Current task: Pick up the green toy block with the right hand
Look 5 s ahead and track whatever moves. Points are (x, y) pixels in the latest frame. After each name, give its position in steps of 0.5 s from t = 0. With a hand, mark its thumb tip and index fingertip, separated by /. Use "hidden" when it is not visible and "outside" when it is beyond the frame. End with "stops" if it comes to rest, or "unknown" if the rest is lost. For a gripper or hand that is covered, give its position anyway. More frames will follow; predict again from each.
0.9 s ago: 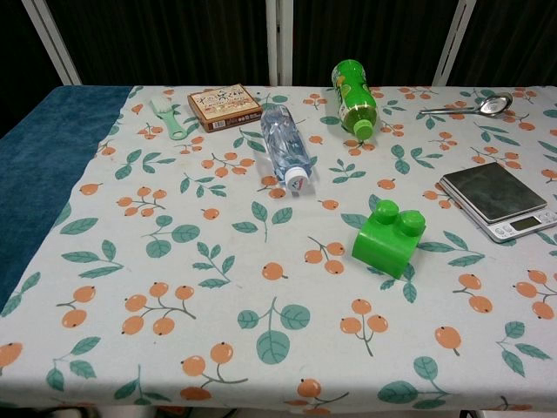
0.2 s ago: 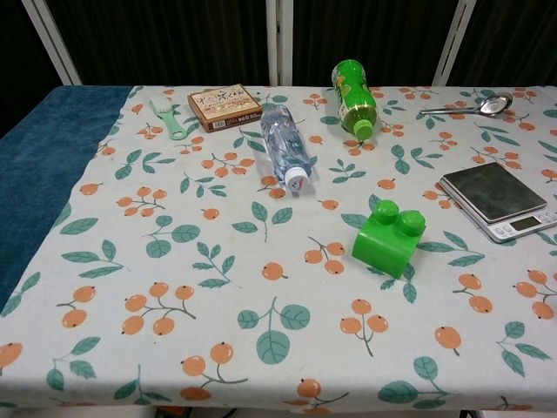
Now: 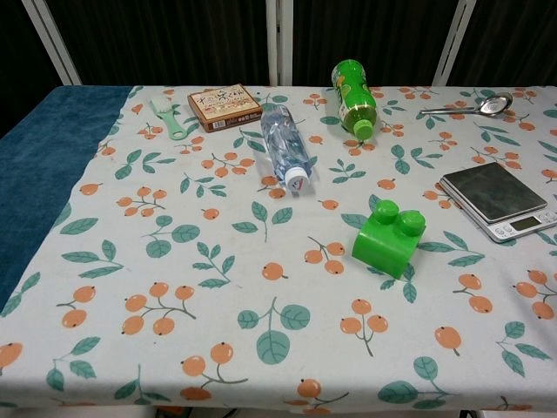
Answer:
green toy block: (389, 239) (389, 239) (389, 239) (389, 239) (389, 239) (389, 239) (389, 239) (388, 234) (429, 192) (495, 155) (510, 169)
right robot hand: outside (555, 259)/(523, 219) (555, 270)/(500, 229) (555, 280)/(495, 231) (555, 279)/(492, 228) (537, 201)/(471, 163) (457, 243)/(383, 176) (405, 264)/(342, 197) (439, 224)/(401, 178) (500, 188)/(469, 141) (515, 200)/(486, 155)

